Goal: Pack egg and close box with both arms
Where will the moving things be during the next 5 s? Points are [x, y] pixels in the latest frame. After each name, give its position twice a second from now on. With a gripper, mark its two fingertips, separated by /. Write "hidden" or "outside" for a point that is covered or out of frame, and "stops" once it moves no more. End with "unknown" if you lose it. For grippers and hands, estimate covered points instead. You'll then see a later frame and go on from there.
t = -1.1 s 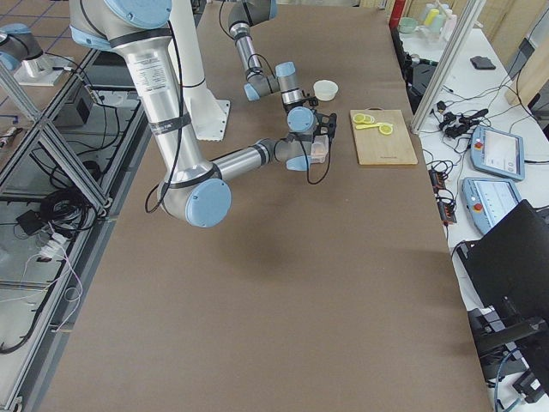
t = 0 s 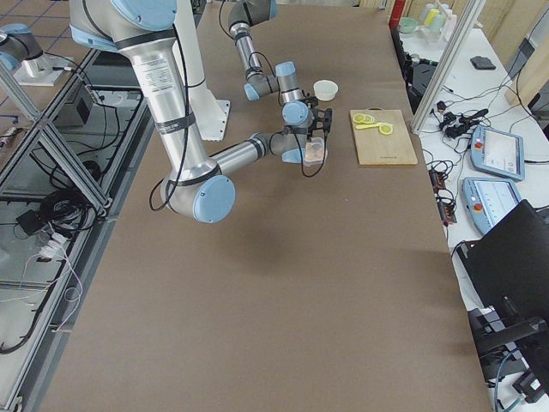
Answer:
robot's left gripper: [303, 145]/[303, 145] [306, 138]/[306, 138] [312, 114]/[313, 115] [319, 74]/[321, 76] [317, 37]/[314, 42] [321, 11]/[315, 18] outside outside outside outside outside
robot's right gripper: [313, 115]/[311, 135] [315, 107]/[312, 128] [320, 104]/[316, 126] [330, 118]/[325, 140] [325, 169]/[324, 193] [311, 228]/[312, 255] [275, 275]/[277, 307] [256, 289]/[257, 321] [259, 285]/[262, 317] [263, 276]/[266, 307] [262, 276]/[266, 307]

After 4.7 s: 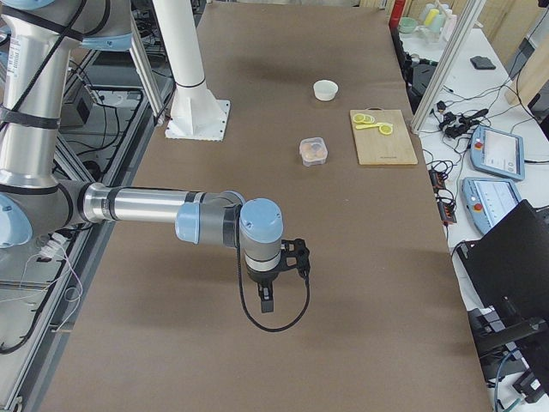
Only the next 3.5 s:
robot's right gripper: [263, 275]/[267, 307] [261, 277]/[264, 308] [257, 278]/[261, 309] [255, 279]/[258, 311] [255, 279]/[257, 310] [255, 276]/[257, 308] [257, 274]/[257, 306] [258, 270]/[257, 301]

